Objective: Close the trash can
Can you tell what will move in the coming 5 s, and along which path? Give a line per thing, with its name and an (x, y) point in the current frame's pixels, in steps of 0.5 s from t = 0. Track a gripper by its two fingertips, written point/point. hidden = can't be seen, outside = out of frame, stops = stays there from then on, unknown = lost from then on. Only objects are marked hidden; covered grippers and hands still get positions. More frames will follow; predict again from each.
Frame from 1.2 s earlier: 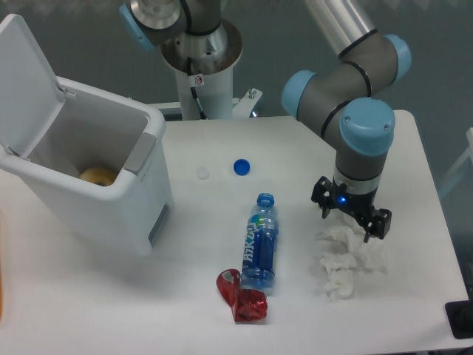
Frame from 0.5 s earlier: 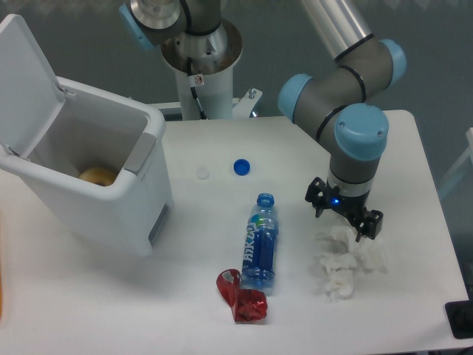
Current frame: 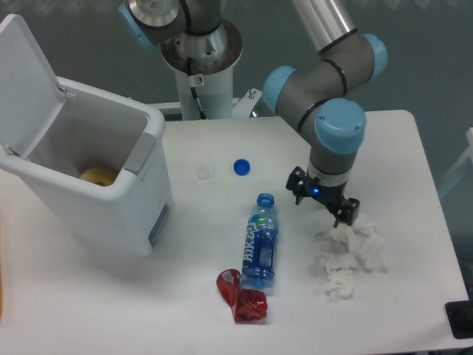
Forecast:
white trash can lid: (21, 86) (21, 86) (21, 86) (21, 86) (21, 86) (21, 86) (22, 86) (22, 86) (23, 87) (25, 88) (32, 91)
gripper: (335, 222)/(299, 200) (327, 224)/(287, 207) (281, 216)/(239, 203) (206, 154)/(184, 151) (78, 80)/(66, 77) outside outside outside outside (5, 35)/(1, 33) (24, 47)/(20, 46)

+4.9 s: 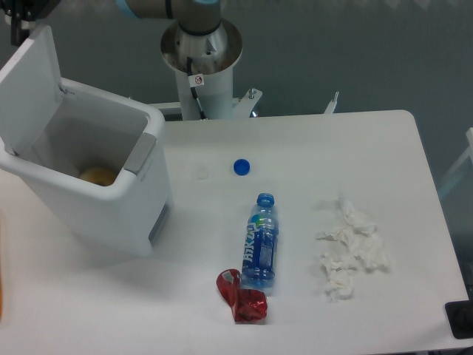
white trash can lid: (30, 90) (38, 95) (49, 102) (59, 112) (71, 125) (75, 133) (75, 135) (75, 135) (76, 135) (78, 134) (80, 134)
gripper: (20, 46)/(16, 44) (46, 53)/(42, 52) (68, 69)/(63, 68) (85, 85)/(80, 84) (103, 124)/(99, 123) (129, 146)/(124, 145) (130, 151)/(126, 150) (131, 153)/(126, 152) (134, 152)/(121, 150) (157, 147)/(109, 140) (273, 170)/(222, 163)

